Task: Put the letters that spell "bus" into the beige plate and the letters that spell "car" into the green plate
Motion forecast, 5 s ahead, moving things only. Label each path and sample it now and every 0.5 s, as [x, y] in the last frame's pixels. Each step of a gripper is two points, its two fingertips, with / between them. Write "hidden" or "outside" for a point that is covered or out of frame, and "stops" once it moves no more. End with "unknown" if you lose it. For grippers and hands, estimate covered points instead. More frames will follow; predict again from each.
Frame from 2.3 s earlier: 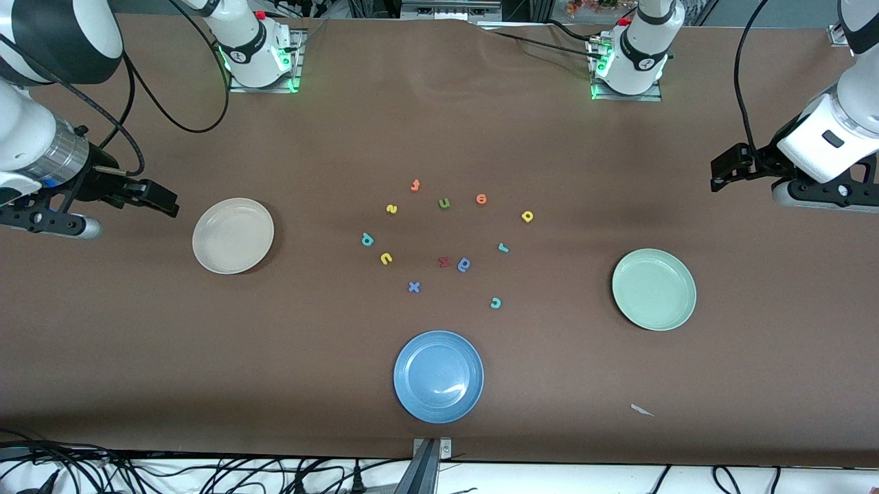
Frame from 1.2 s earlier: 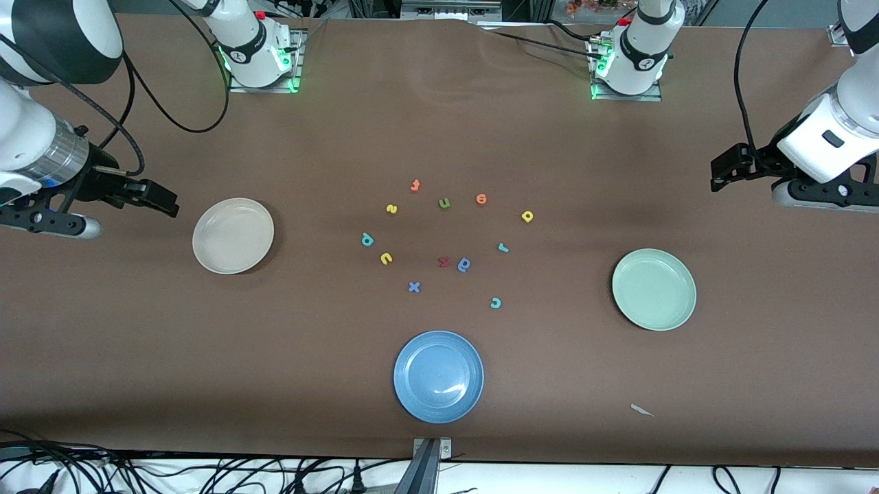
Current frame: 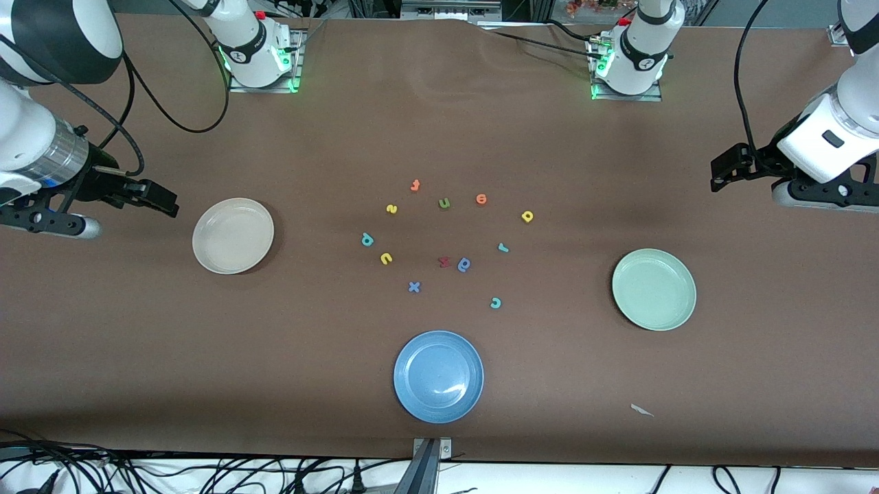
robot's left gripper: [714, 186]/[770, 190] [714, 186]/[770, 190] [714, 186]/[769, 191] [713, 186]/[769, 191] [713, 187]/[769, 191] [714, 187]/[770, 191] [716, 186]/[772, 190] [715, 185]/[770, 189] [668, 180]/[717, 191] [565, 211]/[605, 229] [525, 219]/[558, 237]
robot's right gripper: [126, 204]/[174, 212] [126, 204]/[174, 212] [126, 204]/[174, 212] [126, 204]/[174, 212] [126, 204]/[174, 212] [126, 204]/[174, 212] [126, 204]/[174, 212] [126, 204]/[174, 212] [126, 204]/[174, 212] [137, 211]/[184, 218] [214, 232]/[257, 239]

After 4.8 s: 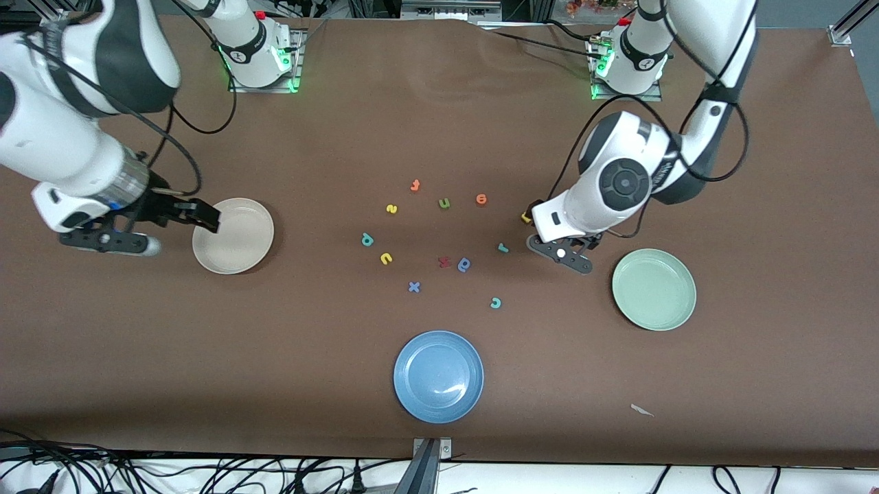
teal letter b: [367, 239] [367, 239] [367, 239] [367, 239] [367, 239] [367, 240] [367, 240] [367, 240] [367, 240] [344, 241] [302, 242]
yellow letter a: [527, 215] hidden [527, 215] [527, 215] [527, 215] hidden hidden hidden [633, 285] stops
robot's left gripper: [537, 222]/[573, 240] [518, 208]/[548, 227] [510, 202]/[535, 219] [517, 211]/[529, 220] [524, 215]/[533, 221] [581, 249]/[591, 255] [636, 277]/[646, 284] [608, 269]/[637, 290] [529, 247]/[562, 264] [500, 241]/[522, 251] [486, 240]/[507, 249]
robot's right gripper: [167, 223]/[214, 228] [279, 235]/[318, 244] [339, 225]/[374, 233] [348, 231]/[382, 238] [347, 235]/[379, 242] [353, 236]/[381, 241] [351, 238]/[375, 243] [357, 238]/[376, 242] [361, 240]/[373, 242] [356, 242]/[367, 244] [290, 240]/[302, 240]

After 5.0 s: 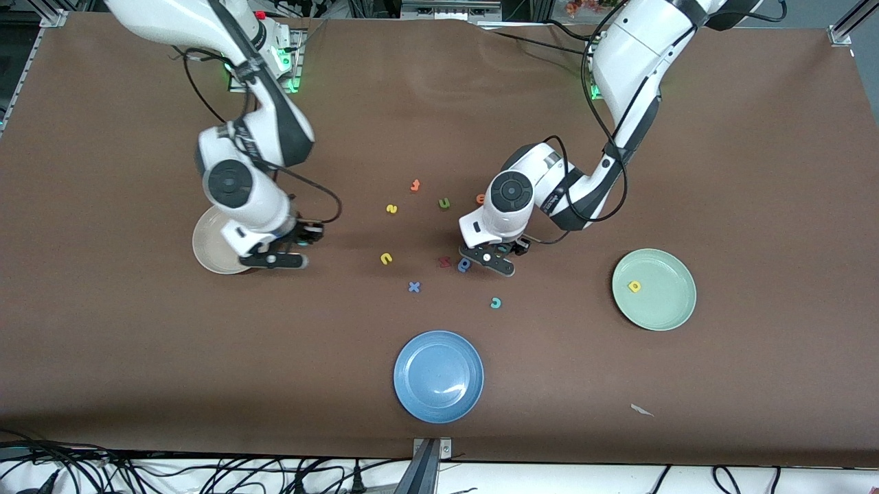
teal letter b: [302, 242] hidden hidden [243, 239] [243, 239] [243, 239] [243, 239] [243, 239] [243, 239] [243, 239] hidden
yellow letter u: [386, 258] [386, 258] [386, 258] [386, 258] [386, 258] [386, 258] [386, 258] [386, 258] [386, 258] [377, 258] [338, 256]
robot's left gripper: [486, 240]/[507, 249] [489, 243]/[509, 252] [491, 244]/[509, 252] [500, 249]/[504, 251] [519, 254]/[523, 255] [595, 278]/[599, 280] [641, 285]/[653, 291] [587, 277]/[621, 297] [527, 286]/[561, 305] [497, 300]/[531, 318] [491, 300]/[513, 313]
robot's right gripper: [294, 240]/[306, 240] [235, 239]/[246, 237] [223, 235]/[245, 232] [243, 241]/[279, 238] [317, 254]/[353, 253] [355, 253]/[389, 250] [359, 256]/[392, 254] [368, 257]/[397, 255] [375, 259]/[393, 257] [377, 259]/[390, 258] [374, 261]/[385, 260]

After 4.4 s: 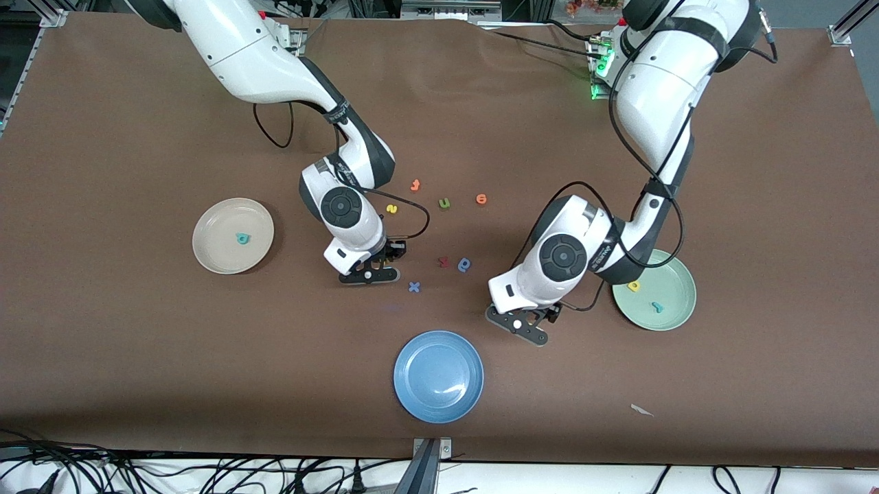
yellow letter u: [386, 258] [347, 256] [307, 254] [271, 252] hidden hidden [250, 228] stops
robot's left gripper: [501, 296]/[535, 314] [490, 300]/[518, 315] [491, 296]/[508, 306] [491, 297]/[504, 305] [491, 299]/[499, 304] [507, 304]/[515, 309] [590, 309]/[599, 314] [625, 295]/[633, 300] [634, 286]/[647, 295] [632, 281]/[668, 302] [664, 247]/[711, 263]
robot's right gripper: [377, 259]/[391, 258] [377, 260]/[388, 259] [336, 264]/[348, 263] [262, 251]/[274, 249] [232, 233]/[252, 230] [255, 227]/[290, 228] [329, 220]/[362, 228] [367, 216]/[397, 229] [376, 205]/[404, 218] [380, 208]/[398, 216] [382, 208]/[398, 215]

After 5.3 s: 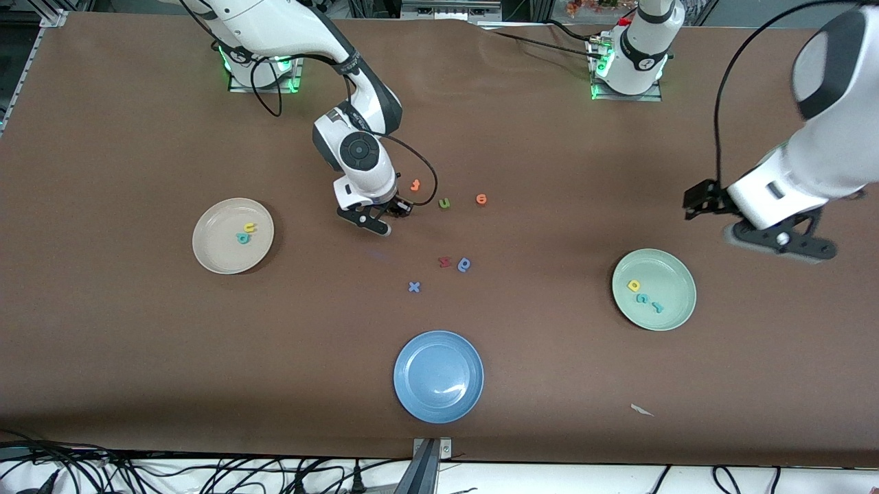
robot's left gripper: [687, 216]/[740, 228] [716, 167]/[775, 177] [723, 158]/[780, 166] stops
robot's right gripper: [384, 208]/[397, 214] [385, 211]/[394, 215] [314, 234]/[325, 235] [219, 242]/[230, 242] [203, 241]/[236, 242] [216, 251]/[256, 254] [160, 222]/[205, 230] [106, 175]/[156, 182] [93, 160]/[145, 167] stops

